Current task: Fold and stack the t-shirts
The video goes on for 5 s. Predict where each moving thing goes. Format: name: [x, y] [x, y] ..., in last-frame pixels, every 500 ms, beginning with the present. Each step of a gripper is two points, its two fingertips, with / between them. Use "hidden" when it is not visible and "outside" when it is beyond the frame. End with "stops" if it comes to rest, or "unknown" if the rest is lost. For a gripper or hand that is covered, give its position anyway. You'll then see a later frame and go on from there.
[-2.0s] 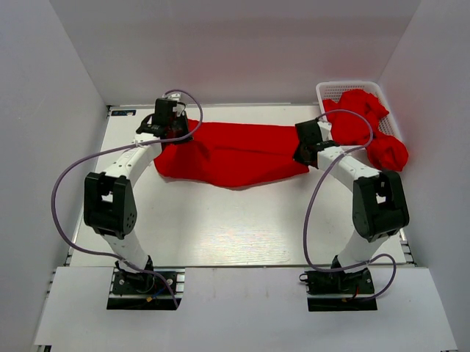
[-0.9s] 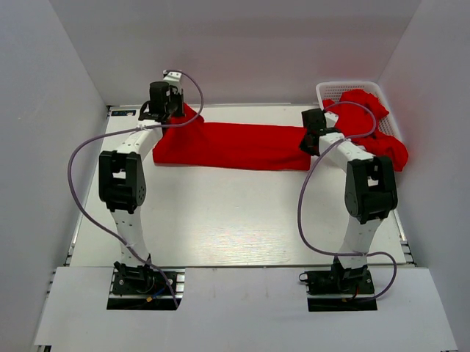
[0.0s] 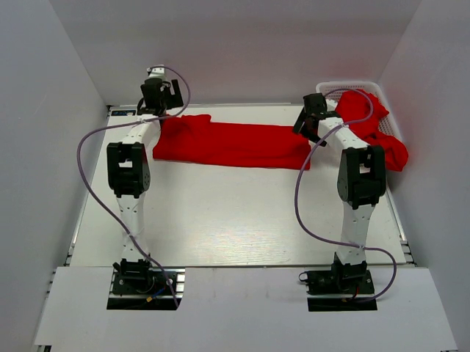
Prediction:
red t-shirt: [227, 143] [227, 143] [230, 141] [235, 161] stops
robot's left gripper: [159, 100]/[179, 97] [172, 129]/[190, 125] [179, 134]/[196, 128] [200, 113]/[212, 105] [213, 110]/[225, 102] [208, 104]/[222, 96] [195, 137]/[215, 131] [203, 218]/[225, 216] [205, 226]/[224, 226] [212, 229]/[224, 229] [223, 234]/[223, 234]
robot's right gripper: [300, 134]/[318, 143] [281, 139]/[301, 143] [275, 157]/[294, 161] [235, 226]/[243, 220] [203, 233]/[208, 219] [205, 201]/[215, 185] [255, 196]/[275, 190] [267, 197]/[288, 196] [269, 206]/[290, 205] [269, 212]/[280, 211] [272, 213]/[272, 213]

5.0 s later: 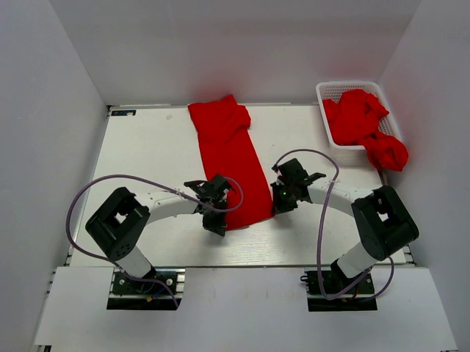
red t-shirt: [233, 164] [234, 166] [231, 156] [229, 148] [228, 143] stops
robot's left gripper: [223, 234]/[223, 234] [221, 237]/[221, 237] [223, 204]/[223, 204] [204, 170]/[204, 170] [204, 151]/[204, 151] [200, 144]/[200, 144] [197, 142]/[197, 142] [187, 138]/[208, 136] [193, 173]/[212, 171] [204, 180]/[221, 179] [209, 179]/[217, 178]
robot's right gripper: [272, 213]/[272, 213] [274, 213]/[274, 213] [269, 186]/[269, 186] [262, 160]/[262, 160] [259, 145]/[259, 145] [258, 140]/[258, 140] [254, 138]/[255, 138] [248, 131]/[264, 130] [255, 162]/[272, 160] [253, 167]/[269, 167] [253, 167]/[264, 167]

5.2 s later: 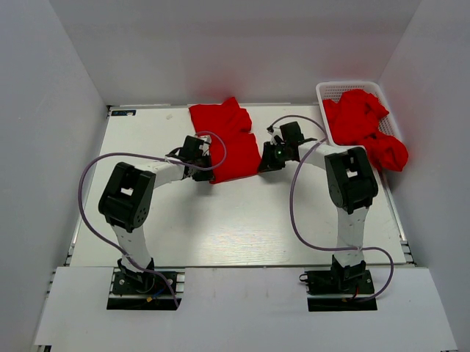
red t-shirt: [227, 141] [228, 150] [232, 161] [232, 158] [230, 154] [228, 152] [225, 149] [225, 149] [225, 149] [212, 145] [185, 135]
robot's left gripper: [214, 179]/[214, 179] [215, 184]/[215, 184] [217, 194]/[217, 194] [208, 159]/[208, 159] [202, 141]/[202, 141] [198, 139]/[198, 139] [182, 135]/[200, 126] [186, 149]/[205, 144] [191, 156]/[206, 154] [196, 144]/[196, 144] [161, 125]/[162, 125]
robot's right gripper: [258, 170]/[260, 170] [264, 176]/[264, 176] [272, 184]/[272, 184] [263, 149]/[263, 149] [256, 130]/[256, 130] [249, 130]/[249, 130] [241, 114]/[253, 118] [252, 122]/[266, 124] [258, 144]/[274, 145] [276, 148]/[296, 147] [279, 145]/[299, 144]

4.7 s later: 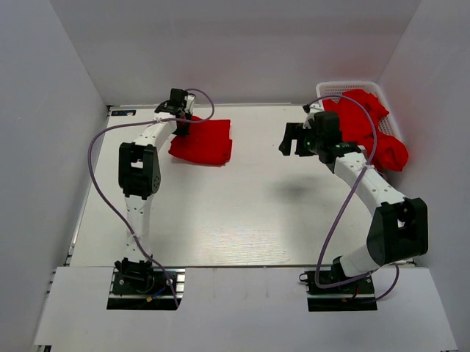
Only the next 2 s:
red t-shirt: [203, 142] [169, 130] [142, 122] [126, 126] [126, 126]
robot's left gripper: [181, 135]/[181, 135] [145, 116]/[145, 116] [119, 111]/[119, 111] [98, 105]/[117, 110] [131, 116]/[151, 117]
robot's right gripper: [280, 147]/[301, 146] [276, 146]/[296, 145] [271, 145]/[290, 145] stops

